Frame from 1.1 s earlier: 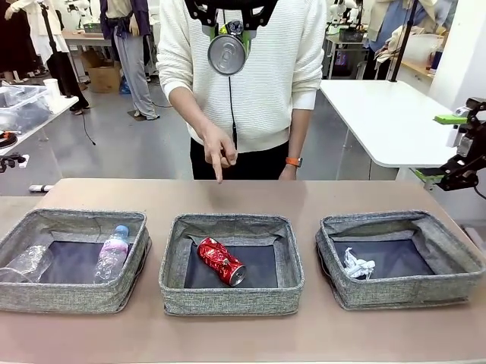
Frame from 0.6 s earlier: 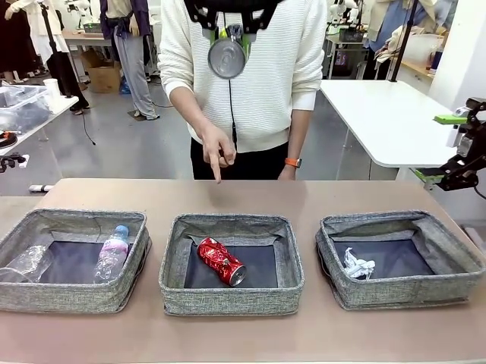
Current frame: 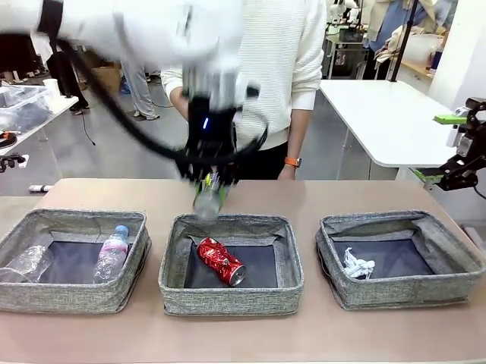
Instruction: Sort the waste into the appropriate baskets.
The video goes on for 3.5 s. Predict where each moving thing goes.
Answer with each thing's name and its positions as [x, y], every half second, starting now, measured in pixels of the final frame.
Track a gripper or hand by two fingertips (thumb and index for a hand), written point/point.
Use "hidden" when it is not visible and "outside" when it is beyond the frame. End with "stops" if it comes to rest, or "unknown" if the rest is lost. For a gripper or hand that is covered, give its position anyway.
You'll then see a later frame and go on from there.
black Pepsi can: [209, 199] [206, 253] [209, 245] [221, 269] [227, 278] stops
crushed red soda can: [221, 262] [226, 264] [224, 265] [231, 259] [235, 255] stops
hand on the right: [276, 187]/[280, 200] [276, 187]/[280, 200] [275, 187]/[279, 200] [272, 187]/[276, 200] [264, 186]/[268, 199] [250, 185]/[254, 197] [248, 186]/[252, 199] [253, 185]/[257, 198]
robot's left gripper: [222, 202]/[203, 200] [218, 257]/[201, 253] [226, 246]/[200, 241] [231, 246]/[196, 240] [231, 238]/[192, 234] [122, 152]/[112, 181] [38, 174]/[58, 207] [38, 177]/[57, 209]

